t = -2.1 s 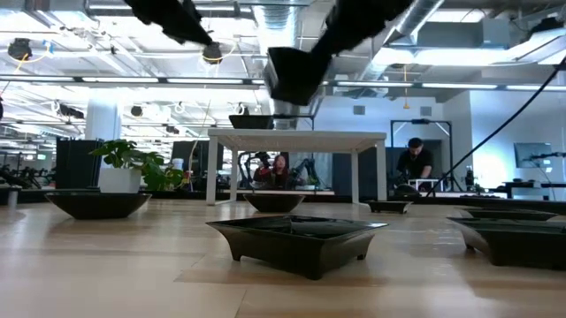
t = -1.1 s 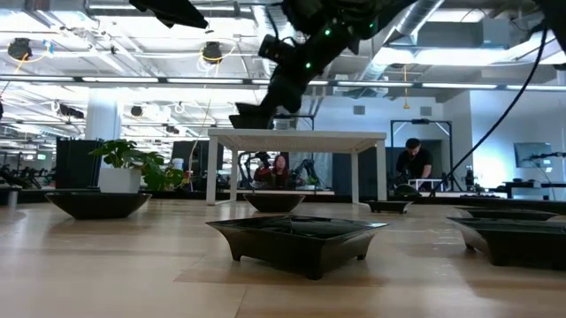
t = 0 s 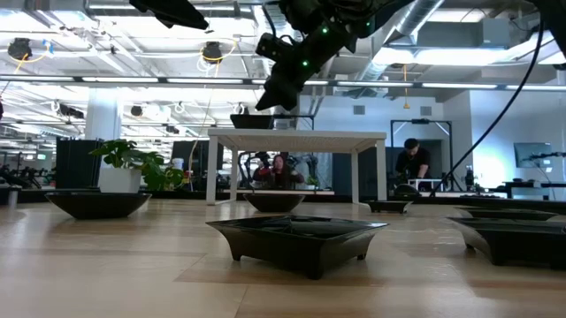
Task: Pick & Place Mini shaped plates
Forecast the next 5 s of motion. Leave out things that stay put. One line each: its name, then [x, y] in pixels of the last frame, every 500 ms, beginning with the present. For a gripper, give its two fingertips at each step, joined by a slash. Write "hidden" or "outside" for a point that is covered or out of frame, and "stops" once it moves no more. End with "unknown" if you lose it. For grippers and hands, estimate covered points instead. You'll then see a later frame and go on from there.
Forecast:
black oval mini plate: [274, 202] [274, 202] [274, 202] [274, 202] [274, 202] [274, 201] [273, 198] [286, 114] [298, 97] [302, 117] [302, 120]
robot's right gripper: [256, 108]/[258, 105] [253, 89]/[255, 86] [307, 40]/[307, 41] [307, 143]/[305, 142] [290, 189]/[287, 186] [284, 204]/[282, 199] [285, 202]/[285, 201] [289, 99]/[289, 99] [310, 97]/[310, 97] [312, 118]/[312, 118] [312, 120]/[312, 120]

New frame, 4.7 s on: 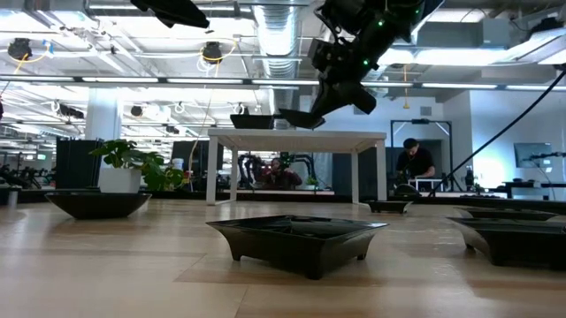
robot's left gripper: [208, 25]/[205, 21] [208, 25]/[205, 21] [208, 25]/[205, 21] [208, 25]/[205, 21] [208, 25]/[205, 21] [154, 99]/[150, 90] [33, 178]/[29, 169] [64, 196]/[63, 192] [99, 182]/[99, 177] [86, 184]/[86, 176] [78, 185]/[79, 177]
robot's right gripper: [310, 118]/[310, 118] [313, 121]/[313, 121] [313, 122]/[313, 121] [311, 120]/[309, 117] [298, 95]/[295, 90] [280, 82]/[272, 79] [185, 164]/[179, 152] [153, 197]/[148, 184] [144, 193]/[138, 182] [145, 188]/[143, 186] [147, 194]/[142, 186]

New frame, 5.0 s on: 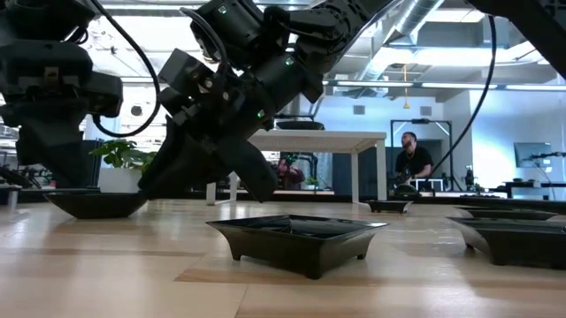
black oval mini plate: [96, 205] [96, 201] [95, 197] [95, 193] [90, 197] [85, 201] [83, 204] [98, 205] [113, 206] [126, 207] [138, 208]
robot's left gripper: [78, 185]/[79, 177] [75, 190]/[77, 184] [88, 185]/[90, 180] [84, 203]/[86, 199] [100, 197]/[103, 192] [116, 152]/[117, 145] [60, 202]/[61, 202] [77, 214]/[77, 214] [92, 218]/[92, 217] [99, 214]/[99, 214] [101, 213]/[101, 213]
robot's right gripper: [147, 194]/[142, 186] [148, 196]/[142, 185] [148, 195]/[141, 184] [146, 193]/[139, 181] [140, 187]/[134, 175] [140, 186]/[135, 176] [140, 188]/[135, 178] [136, 182]/[131, 172] [153, 186]/[145, 177] [159, 196]/[150, 187] [173, 183]/[164, 175]

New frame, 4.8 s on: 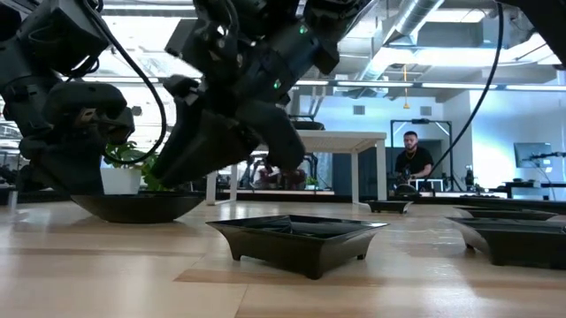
black oval mini plate: [138, 208] [138, 208] [137, 206] [133, 201] [147, 194] [240, 115] [312, 53] [302, 74] [298, 108] stops
robot's left gripper: [100, 214]/[100, 214] [102, 213]/[102, 213] [126, 194]/[126, 193] [126, 194]/[126, 194] [126, 194]/[126, 194] [127, 194]/[127, 193] [135, 192]/[135, 191] [146, 191]/[146, 190] stops
robot's right gripper: [162, 181]/[154, 172] [168, 179]/[157, 172] [175, 204]/[165, 195] [164, 222]/[158, 216] [168, 204]/[168, 204] [267, 107]/[267, 107] [331, 38]/[331, 38] [318, 96]/[318, 96] [310, 111]/[310, 111] stops

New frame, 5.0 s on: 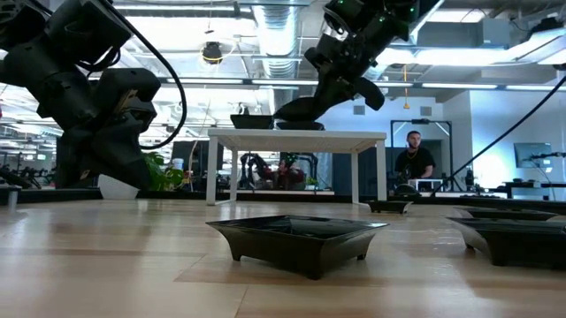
black oval mini plate: [299, 110] [300, 113] [302, 116] [300, 116] [297, 118] [293, 122] stops
robot's left gripper: [149, 189]/[150, 188] [149, 189]/[150, 188] [149, 189]/[149, 189] [151, 188]/[151, 187] [151, 187]/[152, 186] [153, 185]/[153, 185] [155, 183]/[155, 183] [196, 99]/[196, 99] [227, 6]/outside [190, 64]/[188, 50] outside
robot's right gripper: [312, 113]/[310, 111] [312, 112]/[308, 108] [321, 86]/[317, 84] [314, 121]/[314, 121] [322, 125]/[322, 124] [316, 116]/[316, 116] [311, 96]/[311, 96] [355, 64]/[355, 64] [350, 94]/[350, 94] [345, 112]/[345, 112] [338, 97]/[338, 97]

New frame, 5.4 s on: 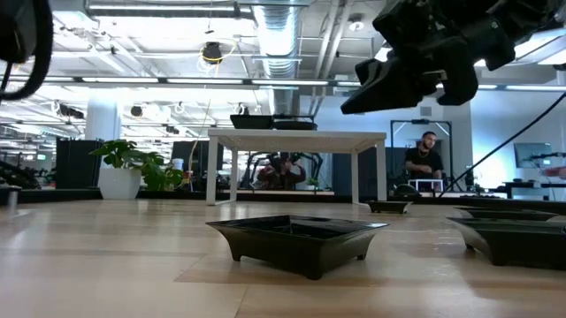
black oval mini plate: hidden hidden [215, 12] [239, 32] [270, 57] [294, 80] [292, 97] [291, 114] [292, 124] stops
robot's left gripper: outside outside [131, 62]/[131, 61] [244, 47]/[244, 47] [264, 58]/[264, 58] [285, 84]/[285, 83] [283, 104]/[283, 104] [284, 103]/[285, 102] [292, 92]/[294, 92] [249, 57]/[248, 54] [23, 66]/[12, 46]
robot's right gripper: [340, 111]/[340, 111] [339, 100]/[339, 100] [339, 100]/[339, 100] [339, 113]/[339, 113] [312, 136]/[312, 136] [303, 108]/[303, 108] [314, 111]/[314, 111] [316, 112]/[316, 112] [314, 108]/[314, 108] [307, 101]/[307, 101] [300, 89]/[301, 86]

